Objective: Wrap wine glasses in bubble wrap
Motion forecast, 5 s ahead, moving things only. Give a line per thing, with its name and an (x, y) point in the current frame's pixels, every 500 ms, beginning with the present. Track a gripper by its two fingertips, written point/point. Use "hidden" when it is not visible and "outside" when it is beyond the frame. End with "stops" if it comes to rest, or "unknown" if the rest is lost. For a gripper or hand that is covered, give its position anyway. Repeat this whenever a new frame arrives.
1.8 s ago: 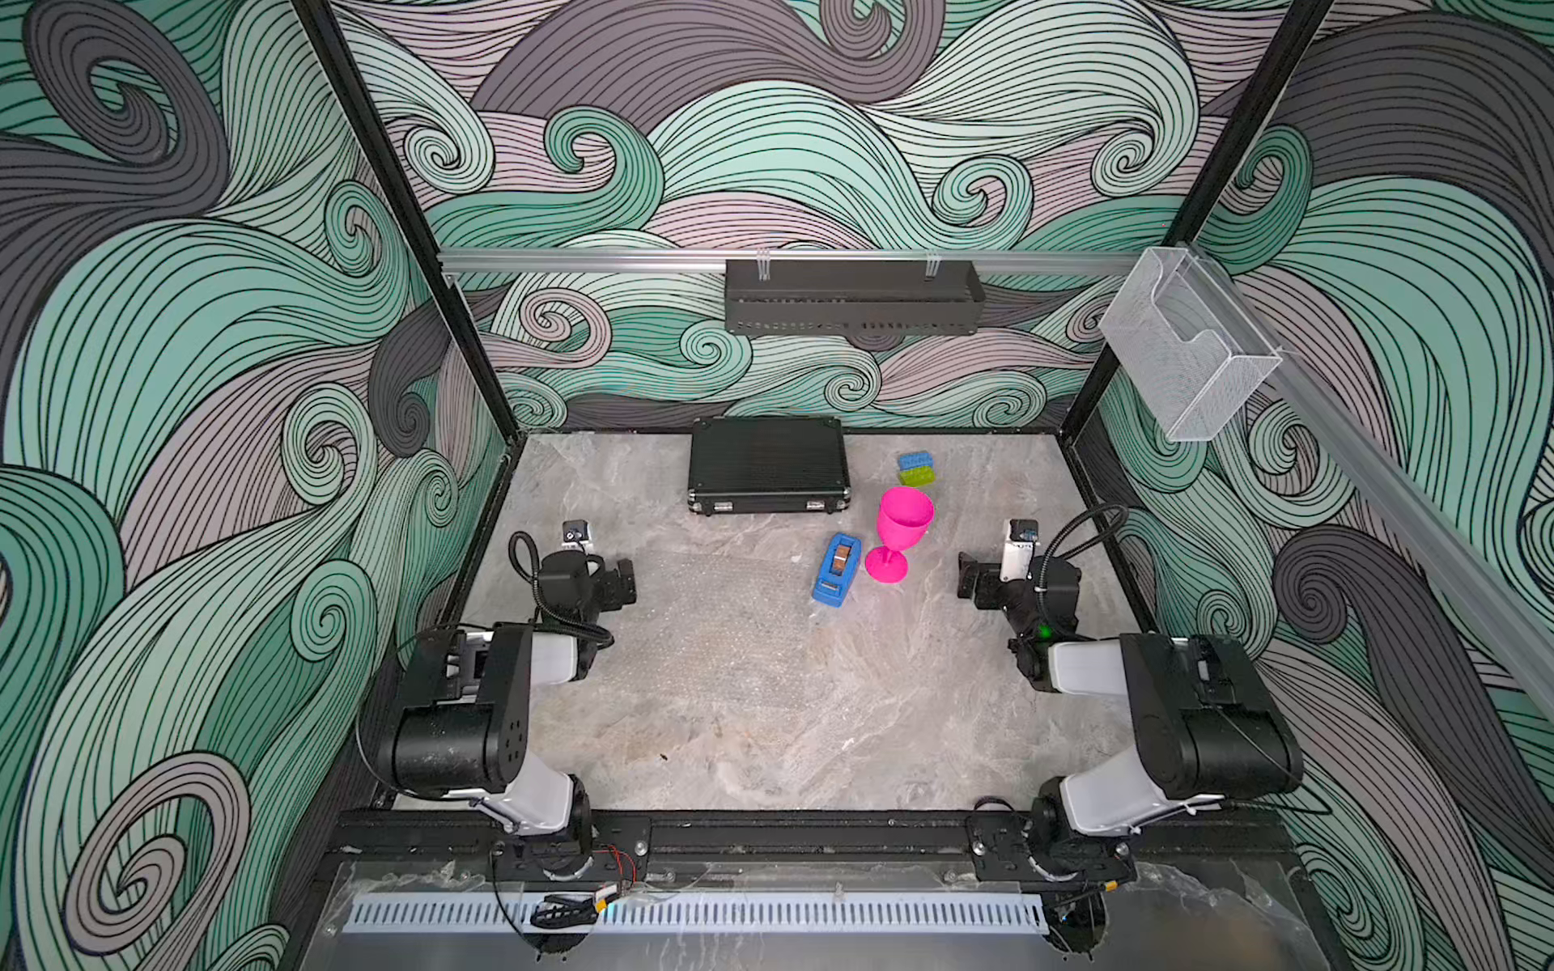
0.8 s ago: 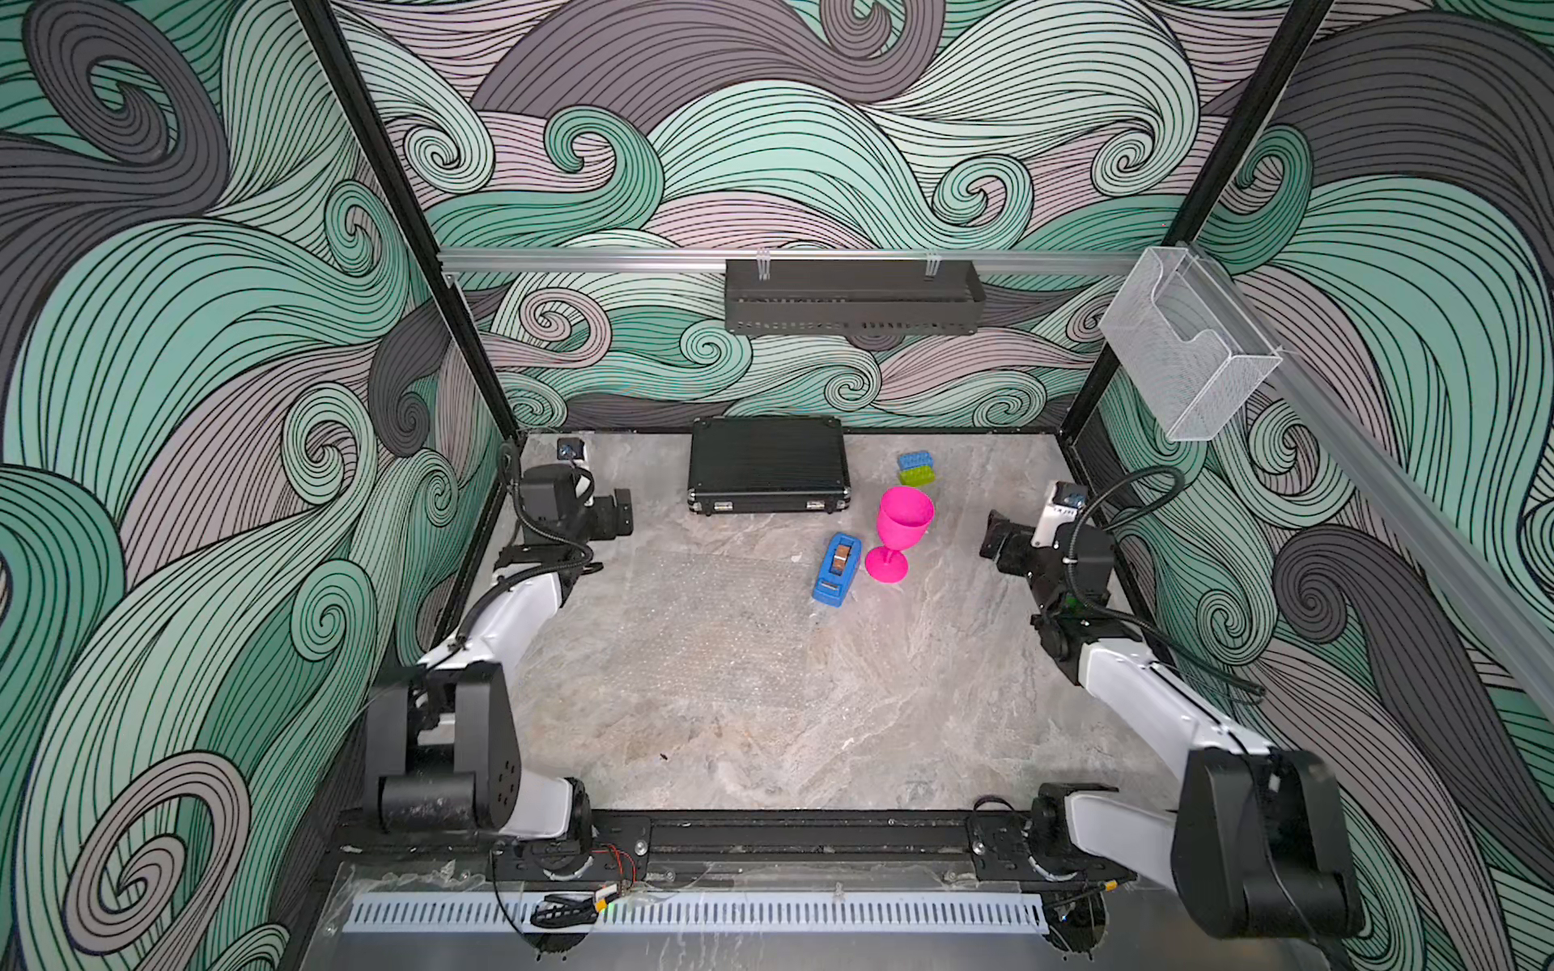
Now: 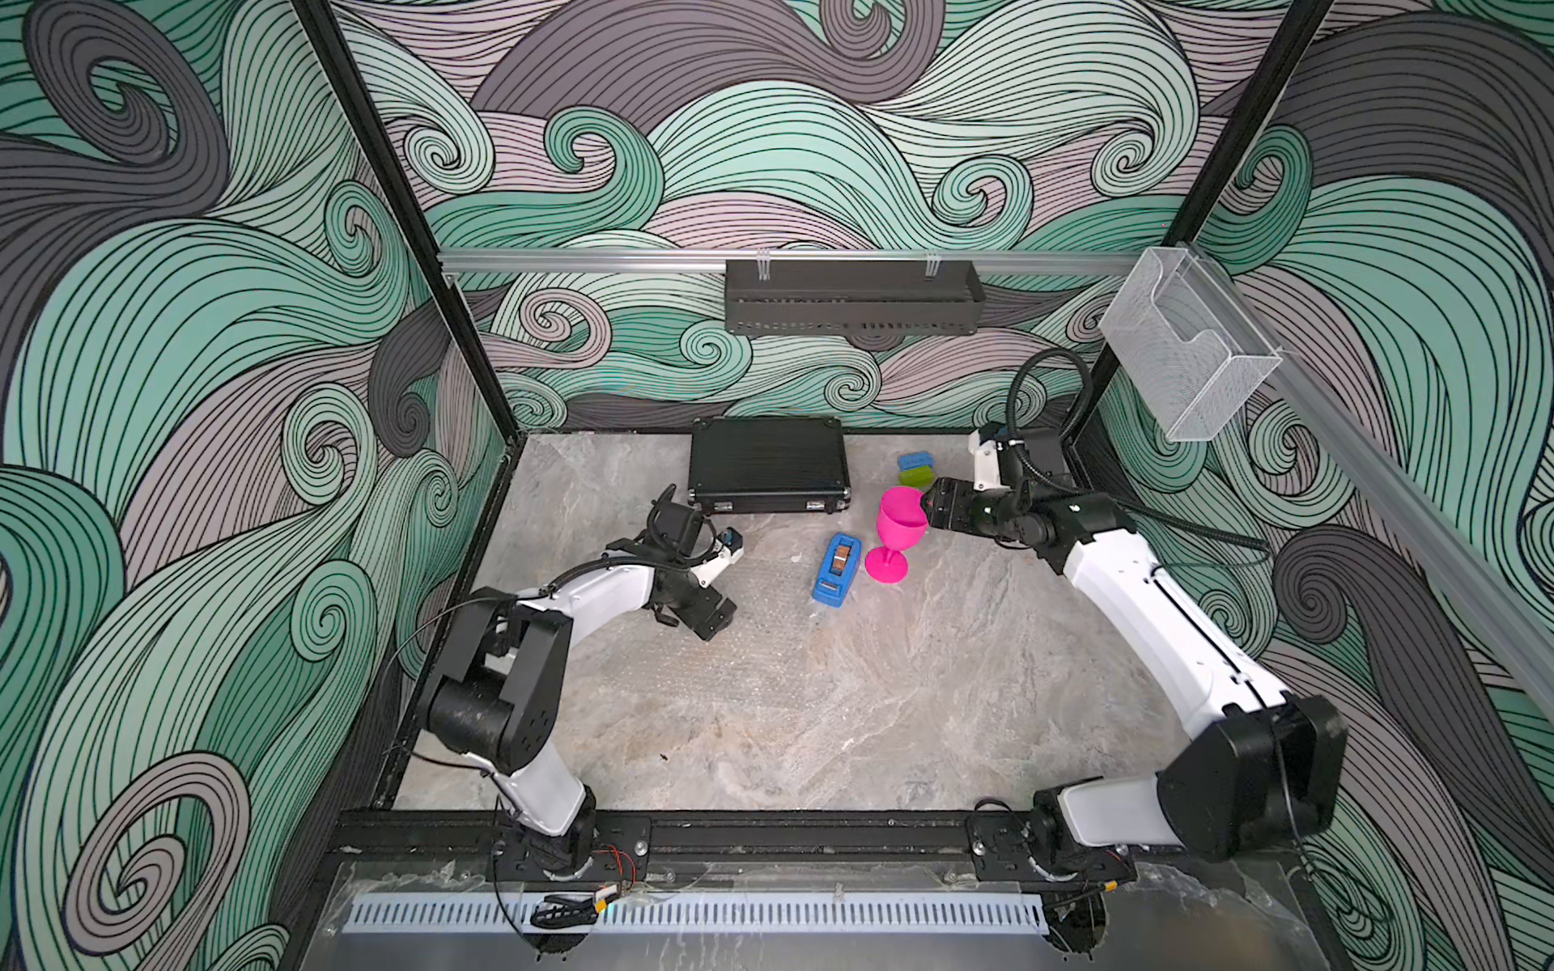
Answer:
pink wine glass: (898, 529) (898, 529) (888, 532) (845, 548) (789, 564) (761, 557) (747, 577) (745, 587) (744, 599) (745, 610) (754, 613)
robot's left gripper: (691, 584)/(729, 621) (696, 572)/(736, 605) (735, 543)/(771, 582) (765, 560)/(786, 593) (767, 599)/(769, 602) (744, 600)/(747, 600) (752, 625)/(755, 623) (752, 628)/(755, 626) (748, 635)/(750, 634) (749, 651)/(752, 649) (740, 659)/(760, 647)
robot's right gripper: (922, 501)/(965, 510) (920, 514)/(946, 519) (958, 516)/(960, 516) (859, 542)/(860, 542) (826, 539)/(827, 539) (839, 527)/(863, 531) (830, 603)/(853, 608) (819, 608)/(842, 613) (812, 614)/(835, 620) (806, 624)/(829, 631) (799, 635)/(824, 643)

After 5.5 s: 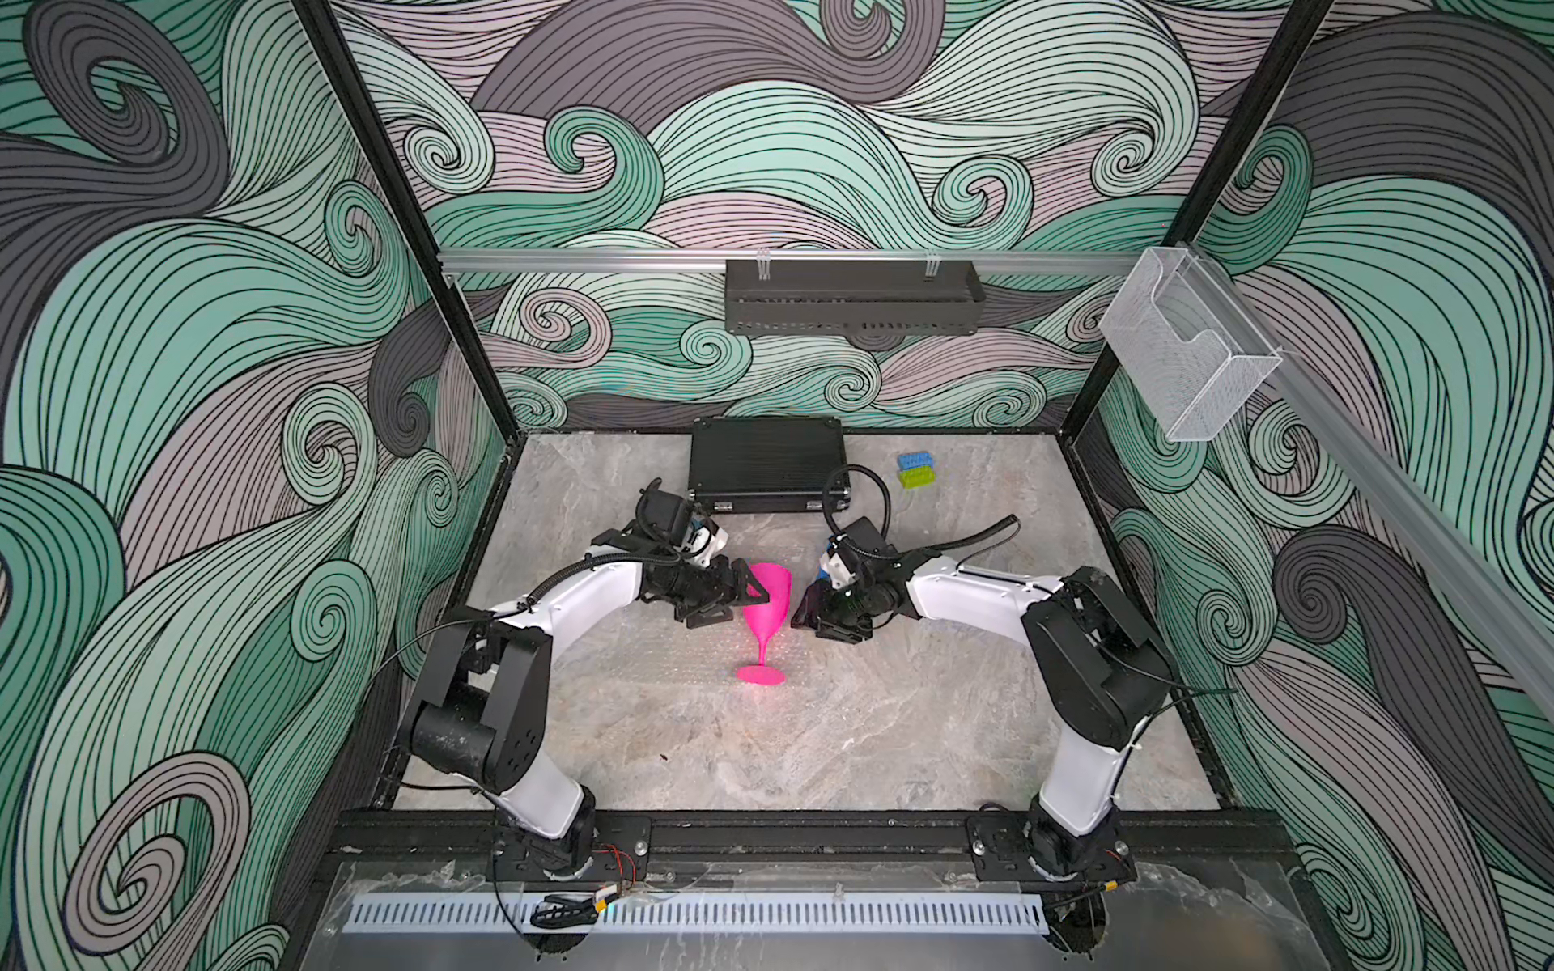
pink wine glass: (765, 614) (755, 614) (733, 614) stops
clear bubble wrap sheet: (748, 624) (748, 624) (748, 624) (748, 624) (739, 622) (730, 621) (718, 620) stops
robot's left gripper: (733, 614)/(765, 597) (720, 605)/(759, 584) (709, 616)/(750, 596) (702, 617)/(743, 597) (704, 622)/(744, 601) (704, 625)/(744, 603) (701, 612)/(743, 589) (697, 604)/(737, 578) (700, 605)/(739, 577) (703, 604)/(734, 583) (707, 603)/(728, 589)
robot's right gripper: (793, 623)/(817, 632) (770, 610)/(786, 615) (769, 613)/(786, 617) (799, 633)/(822, 641) (763, 619)/(782, 630) (759, 613)/(765, 619) (753, 607)/(755, 608) (732, 613)/(735, 614) (720, 612)/(725, 614) (719, 610)/(728, 614) (762, 594)/(776, 602)

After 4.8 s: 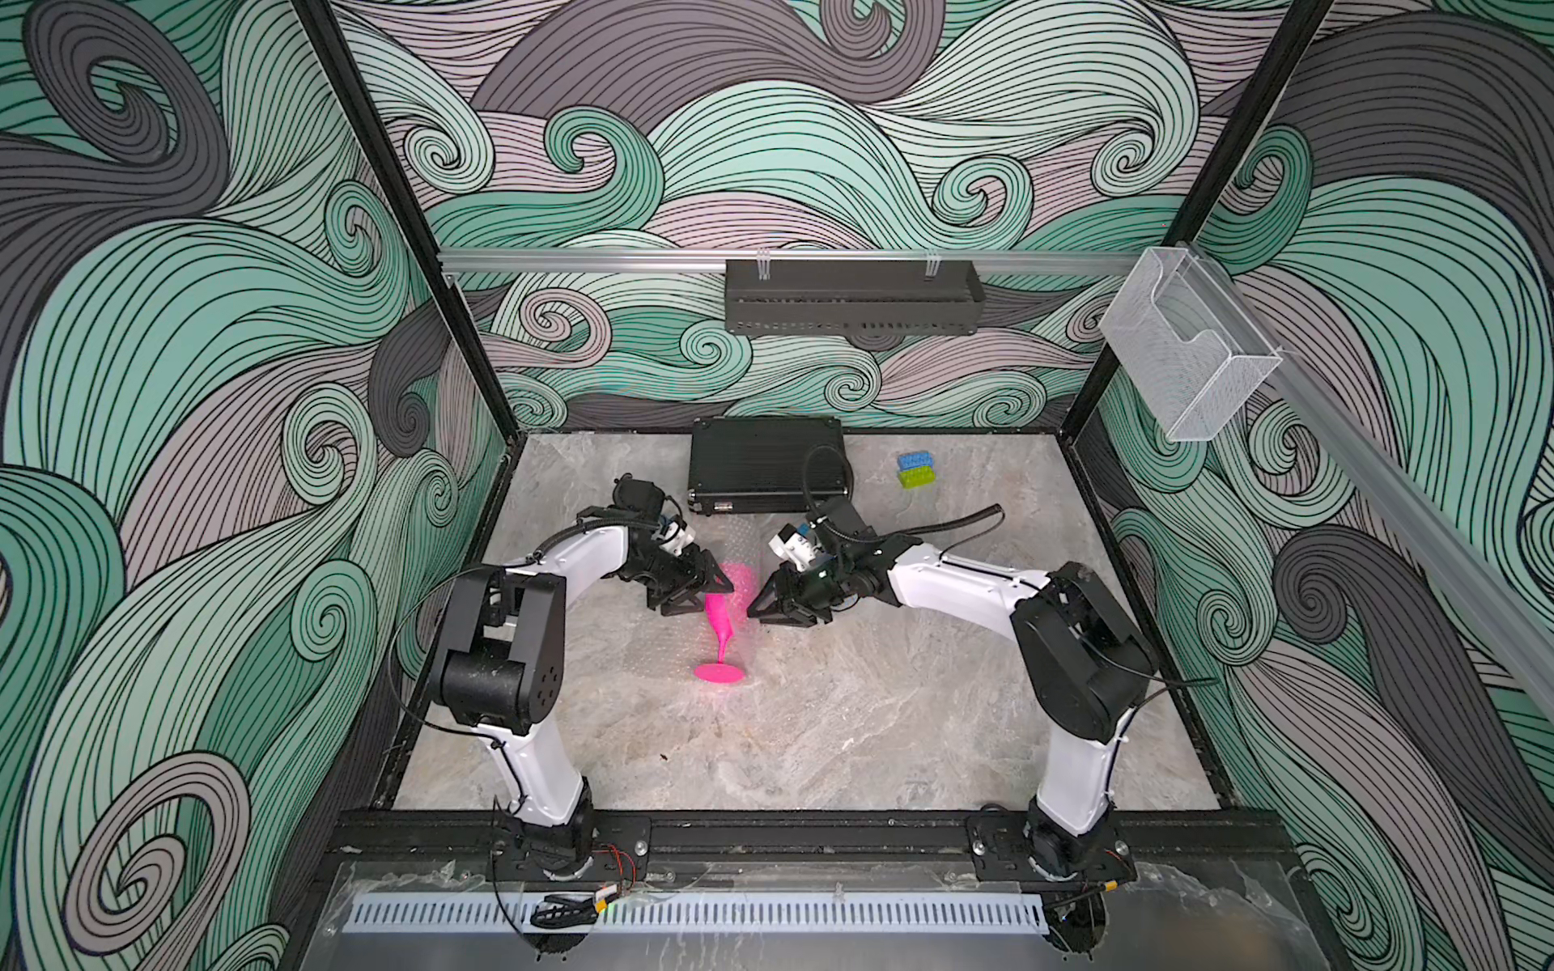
robot's left gripper: (704, 605)/(730, 589) (708, 601)/(728, 588) (712, 600)/(730, 588) (705, 618)/(732, 601) (726, 644)/(727, 643) (710, 655)/(726, 645) (646, 589)/(678, 574) (647, 616)/(672, 604) (663, 609)/(684, 593) (666, 581)/(687, 559) (670, 594)/(681, 582)
robot's right gripper: (749, 613)/(760, 618) (740, 568)/(772, 586) stops

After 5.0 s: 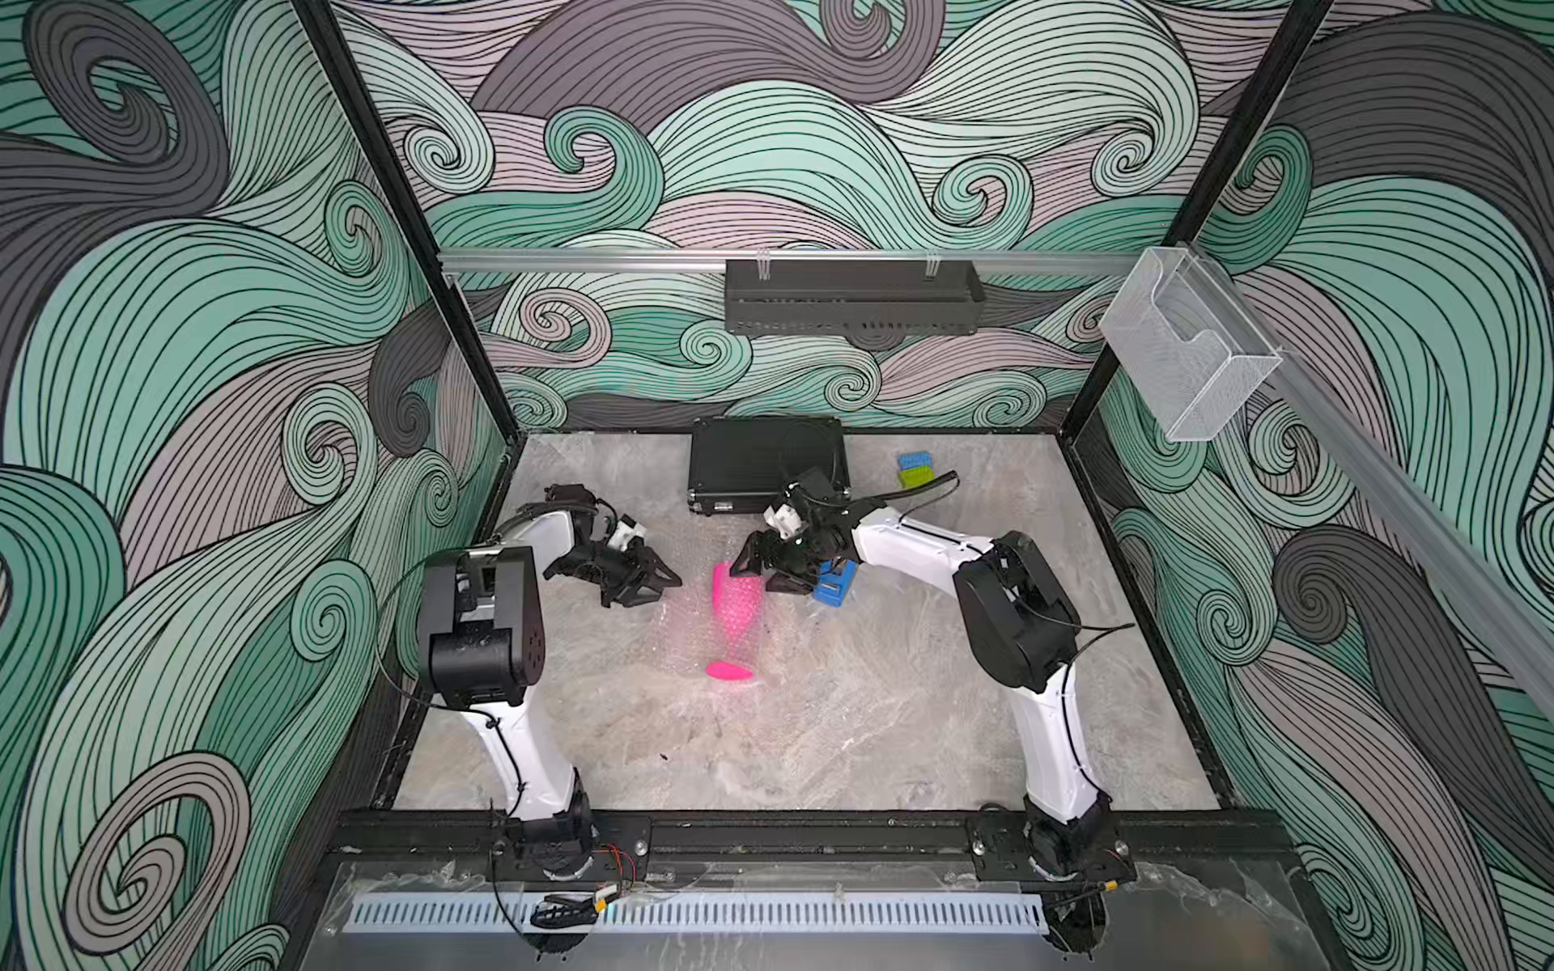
clear bubble wrap sheet: (714, 619) (719, 619) (737, 620) stops
robot's left gripper: (670, 594)/(681, 582) (683, 576)/(684, 575) (720, 573)/(721, 572) (737, 585)/(740, 581) (741, 587)/(749, 574) (741, 585)/(749, 573) (740, 585)/(749, 573) (741, 585)/(749, 573) (738, 585)/(749, 570) (705, 588)/(737, 564) (713, 597)/(745, 571)

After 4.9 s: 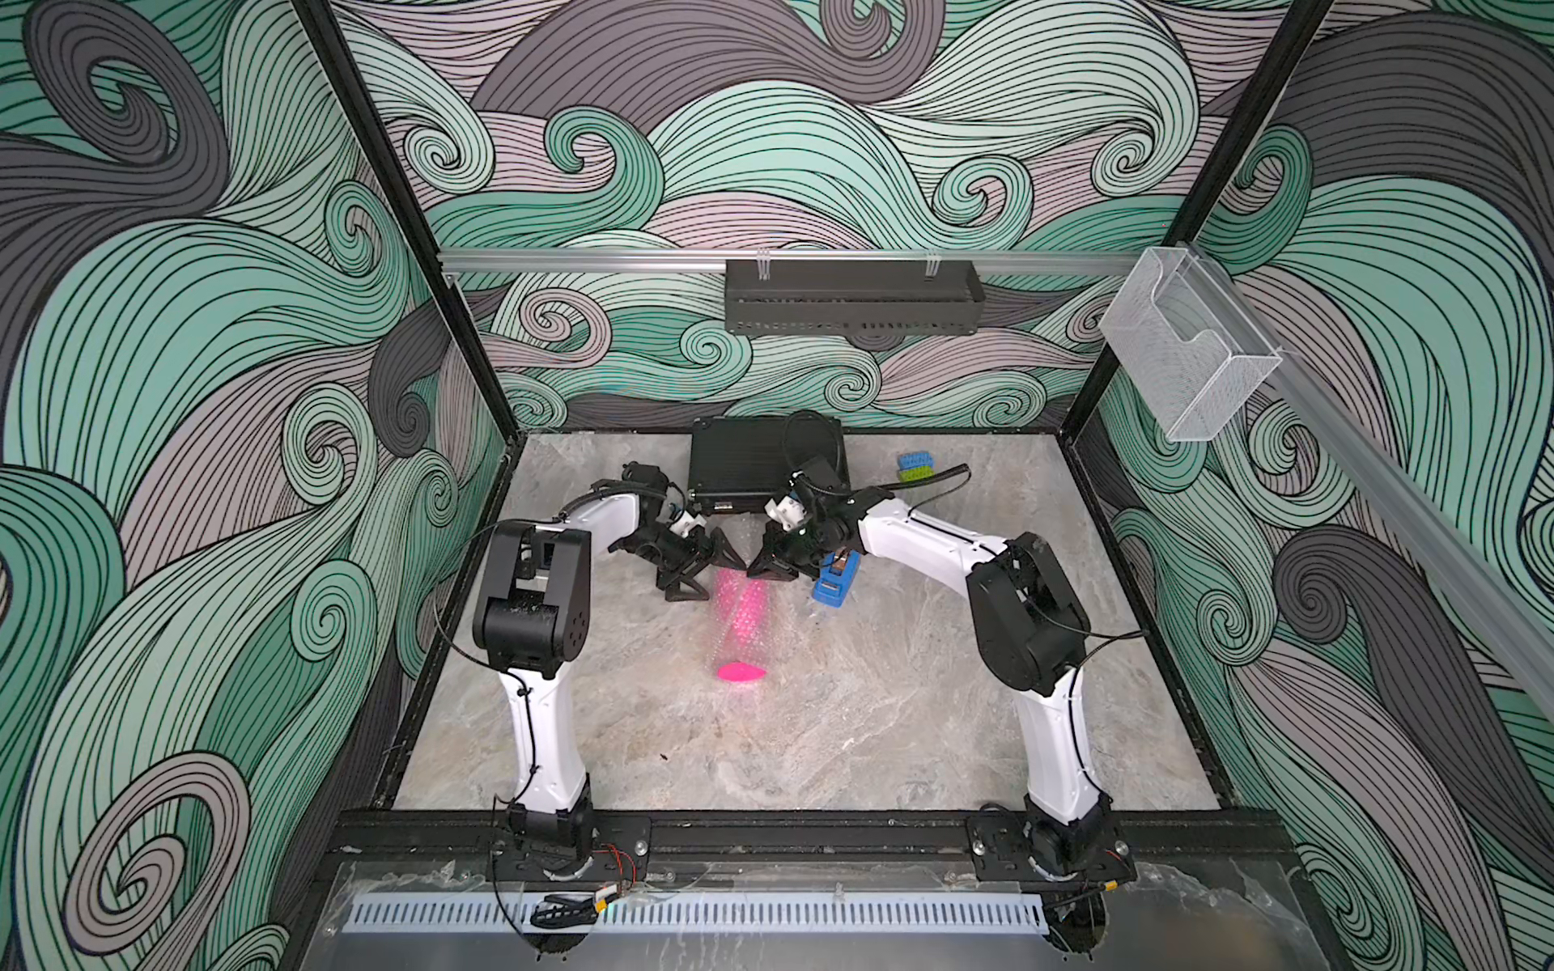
robot's right gripper: (749, 574)/(750, 575) (749, 580)/(766, 588) (723, 634)/(749, 641) (728, 641)/(737, 644) (758, 645)/(759, 646) (759, 647)/(765, 649) (743, 630)/(758, 636) (756, 641)/(757, 642) (758, 651)/(769, 655) (834, 587)/(851, 598) (836, 566)/(844, 575)

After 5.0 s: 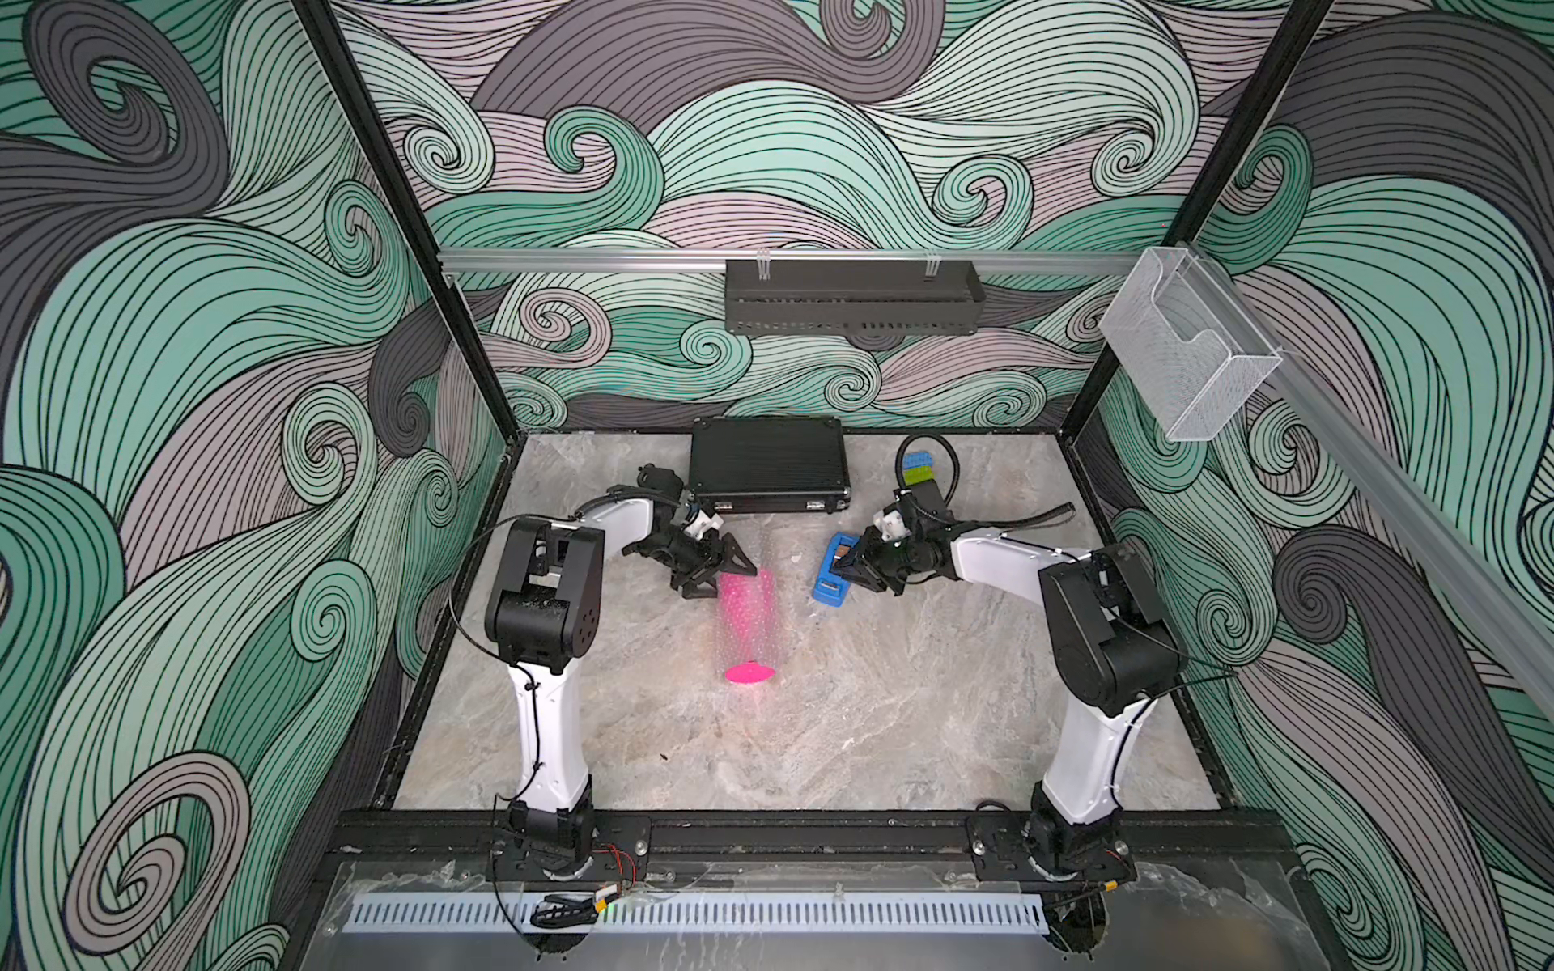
blue tape dispenser: (838, 568) (838, 568) (838, 568) (839, 564) (841, 558) (846, 548) (851, 546) stops
robot's right gripper: (836, 566)/(844, 575) (832, 572)/(840, 581) (830, 572)/(835, 579) (830, 574)/(830, 574) (835, 563)/(836, 564) (843, 549)/(843, 550) (849, 546)/(849, 547) (859, 525)/(859, 526) (867, 514)/(867, 515) stops

